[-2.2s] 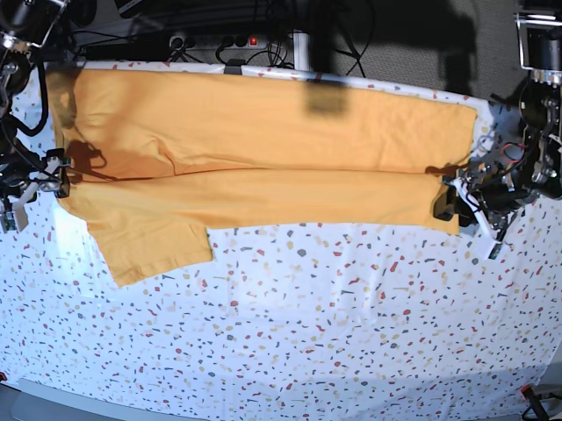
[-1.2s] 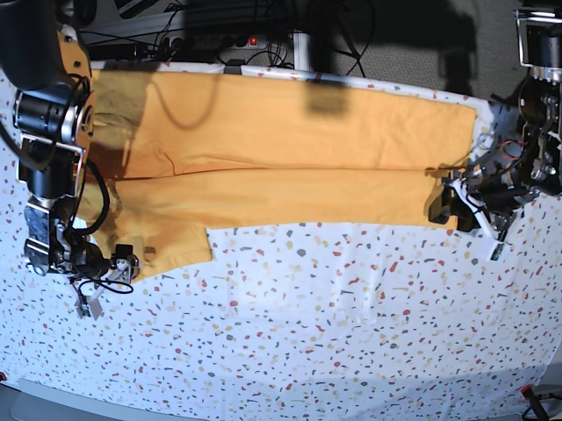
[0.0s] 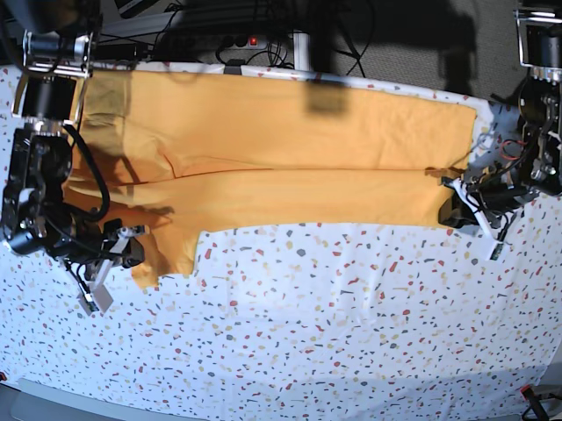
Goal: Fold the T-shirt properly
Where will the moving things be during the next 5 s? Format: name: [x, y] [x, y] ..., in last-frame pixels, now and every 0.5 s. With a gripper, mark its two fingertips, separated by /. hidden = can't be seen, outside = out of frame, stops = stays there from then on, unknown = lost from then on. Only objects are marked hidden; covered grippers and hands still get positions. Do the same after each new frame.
orange T-shirt: [248, 154] [252, 148] [252, 146] [252, 146] stops
robot's left gripper: [444, 219]/[440, 218] [442, 219]/[441, 218] [443, 213]/[442, 213] [430, 191]/[429, 191] [463, 148]/[462, 147] [463, 149]/[462, 148] [464, 149]/[463, 148] [463, 148]/[462, 147] [479, 142]/[465, 133] [515, 162]/[500, 155] [427, 200]/[409, 192]
robot's right gripper: [144, 266]/[143, 267] [113, 165]/[112, 166] [87, 141]/[86, 142] [78, 110]/[77, 111] [78, 111]/[77, 112] [92, 158]/[91, 159] [83, 150]/[82, 150] [66, 151]/[64, 150] [77, 160]/[60, 159] [41, 208]/[26, 209] [118, 177]/[97, 182]

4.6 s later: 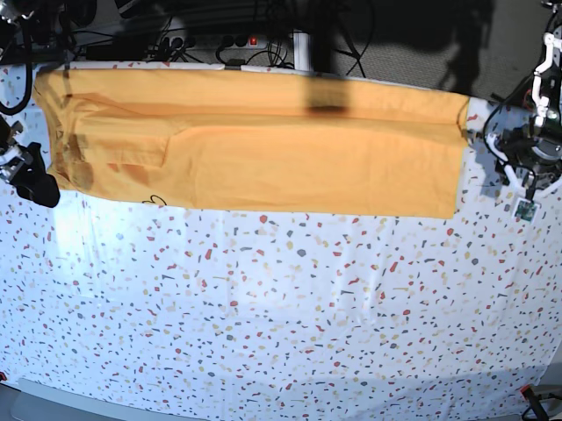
orange T-shirt: [249, 142] [249, 142] [251, 148] [250, 175] [252, 191] [255, 196] stops
robot's left gripper: [516, 189]/[499, 183] [419, 187]/[402, 180] [410, 159]/[396, 154] [418, 192]/[406, 188] [419, 222]/[407, 220] [417, 236]/[406, 235] [423, 269]/[410, 266] [471, 234]/[459, 234] [486, 222]/[468, 224] [478, 205]/[461, 210] [451, 201]/[436, 206]
robot's right gripper: [55, 208]/[39, 209] [134, 168]/[112, 175] [160, 162]/[138, 173] [155, 204]/[133, 210] [155, 212]/[134, 218] [157, 254]/[135, 262] [162, 289]/[136, 303] [169, 213]/[142, 233] [159, 115]/[130, 133] [168, 110]/[138, 128] [169, 111]/[139, 128]

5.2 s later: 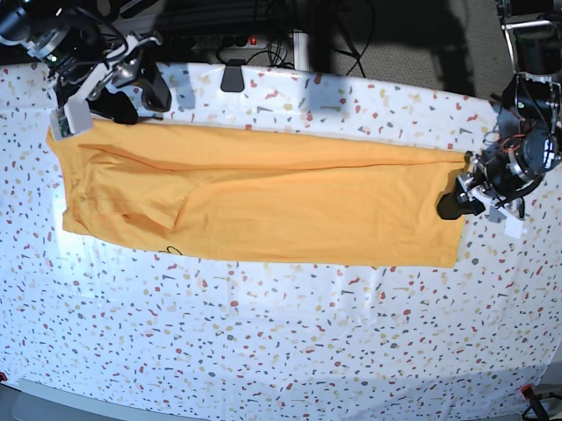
orange T-shirt: [256, 196] [256, 197] [243, 196] [222, 195] [204, 194] [203, 194] [203, 194] [203, 194] [203, 194] [204, 194] [211, 195]
robot's left gripper: [451, 202]/[437, 206] [445, 204]/[444, 204] [393, 231]/[391, 231] [273, 217]/[272, 216] [245, 203]/[243, 201] [256, 227]/[222, 206] [287, 223]/[255, 199] [351, 227]/[318, 205] [342, 225]/[309, 204] stops
robot's right gripper: [169, 111]/[139, 129] [168, 114]/[139, 132] [172, 145]/[142, 164] [172, 147]/[142, 167] [173, 147]/[143, 166] [173, 146]/[143, 166] [91, 192]/[58, 204] [12, 211]/outside [67, 197]/[53, 191] [91, 201]/[77, 194] [95, 197]/[93, 195]

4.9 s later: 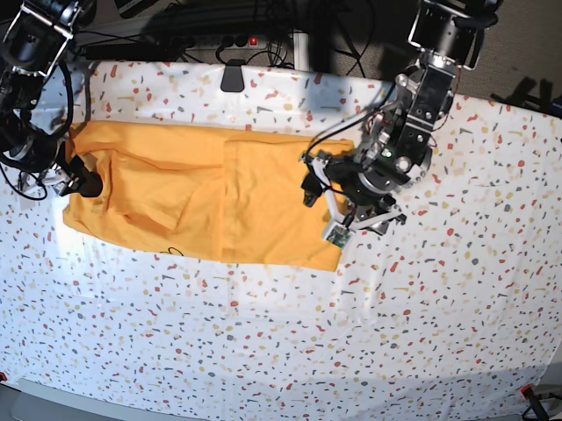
orange T-shirt: [205, 195] [234, 197] [263, 199] [284, 201] [300, 202] [318, 189] [325, 183] stops
robot's left gripper: [343, 222]/[310, 202] [345, 218]/[312, 198] [347, 214]/[314, 194] [379, 248]/[341, 224] [424, 233]/[385, 214] [425, 226]/[387, 207] [473, 242]/[436, 223] [514, 254]/[478, 238] [513, 272]/[475, 258] [429, 260]/[391, 237] [350, 230]/[315, 200]
robot's right gripper: [99, 201]/[88, 195] [114, 221]/[113, 220] [217, 242]/[215, 242] [287, 249]/[286, 249] [324, 255]/[322, 256] [380, 208]/[375, 212] [411, 184]/[395, 202] [426, 198]/[411, 219] [396, 234]/[374, 255] [256, 302]/[230, 314] [130, 253]/[107, 257]

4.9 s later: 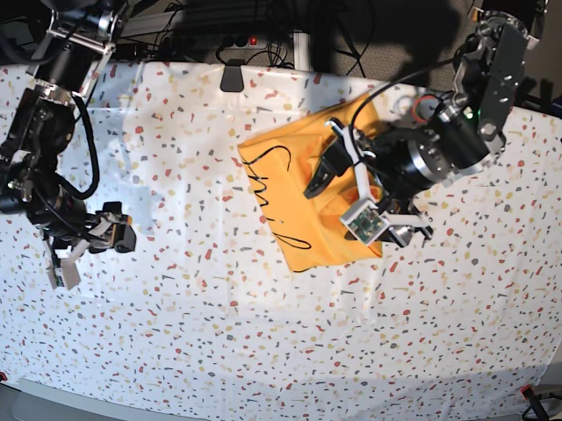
orange T-shirt: [326, 183] [326, 183] [326, 183] [331, 182] [336, 181] [342, 181] [346, 180] [347, 180] [348, 182] [345, 191] [333, 203]
robot's left gripper: [347, 230]/[313, 194] [335, 209]/[309, 187] [330, 188]/[329, 187] [366, 132]/[365, 131] [385, 122]/[370, 108] [460, 151]/[429, 135] [469, 182]/[435, 169] [390, 155]/[354, 135] [359, 104]/[327, 89] [362, 144]/[334, 129] [379, 181]/[351, 165]
robot's right gripper: [136, 255]/[112, 261] [131, 252]/[108, 257] [132, 254]/[109, 258] [132, 254]/[109, 258] [133, 253]/[110, 257] [133, 254]/[110, 258] [151, 260]/[130, 265] [307, 288]/[283, 307] [337, 264]/[315, 280] [296, 233]/[275, 245] [298, 174]/[279, 191]

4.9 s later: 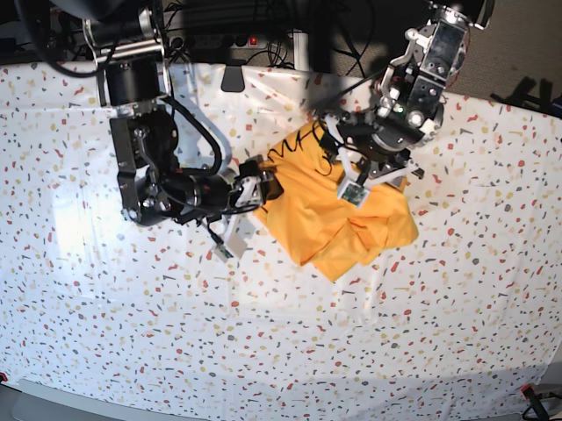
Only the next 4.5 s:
orange T-shirt: [335, 201] [327, 209] [324, 213] stops
robot's left gripper: [373, 174]/[344, 159] [388, 188]/[360, 172] [444, 220]/[415, 206] [463, 239]/[432, 232] [482, 233]/[451, 225] [508, 235]/[477, 228] [534, 162]/[500, 156] [529, 68]/[497, 60] outside [408, 2]/outside
robot's right gripper: [291, 189]/[272, 203] [288, 165]/[268, 184] [223, 224]/[199, 236] [253, 200]/[230, 216] [317, 178]/[296, 195] [282, 209]/[258, 223] [196, 158]/[170, 170] [192, 34]/[165, 49] outside outside

